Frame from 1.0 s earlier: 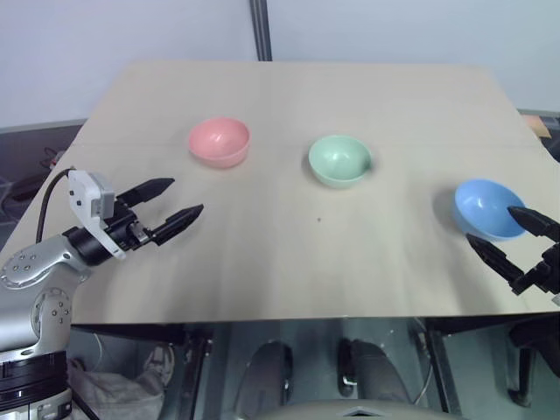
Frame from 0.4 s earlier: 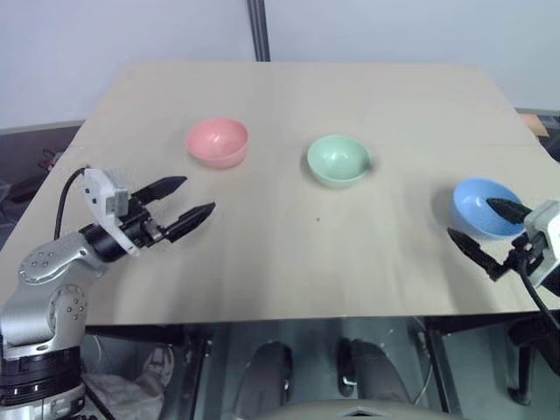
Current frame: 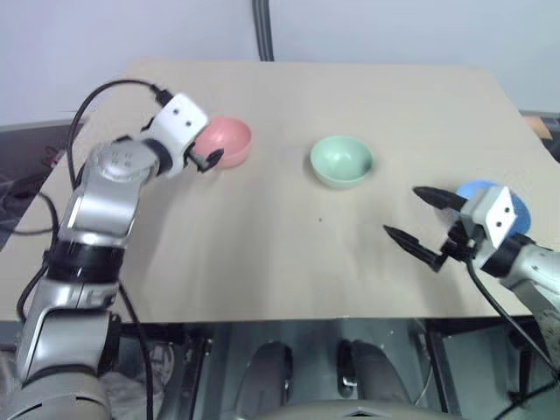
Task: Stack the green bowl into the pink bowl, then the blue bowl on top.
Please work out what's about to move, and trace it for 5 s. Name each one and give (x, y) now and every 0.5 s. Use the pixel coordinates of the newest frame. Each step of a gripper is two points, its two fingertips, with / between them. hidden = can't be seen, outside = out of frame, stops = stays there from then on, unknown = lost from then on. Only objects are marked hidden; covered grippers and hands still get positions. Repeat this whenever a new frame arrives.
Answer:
pink bowl: (219, 143) (215, 138) (290, 186) (312, 203) stops
green bowl: (339, 160) (339, 160) (339, 160) (339, 160) (338, 160) (337, 154) (344, 149) (312, 193) (318, 201) (311, 202) (311, 202)
blue bowl: (488, 207) (488, 207) (488, 207) (488, 207) (488, 207) (488, 207) (488, 207) (488, 207) (489, 205) (465, 188) (326, 158)
left gripper: (198, 128)/(224, 150) (222, 144)/(246, 167) (296, 207)/(298, 218) (323, 206)/(321, 243) (275, 178)/(289, 217) (242, 185)/(258, 222) (243, 185)/(261, 222) (258, 186)/(268, 228) (274, 183)/(277, 232) (283, 181)/(285, 230) (248, 181)/(263, 219)
right gripper: (412, 188)/(383, 225) (407, 195)/(376, 229) (425, 206)/(391, 238) (428, 202)/(394, 236) (384, 170)/(368, 208) (342, 164)/(344, 189) (341, 176)/(341, 186) (339, 200)/(336, 219) (440, 183)/(419, 202) (436, 197)/(425, 204) (312, 186)/(299, 196)

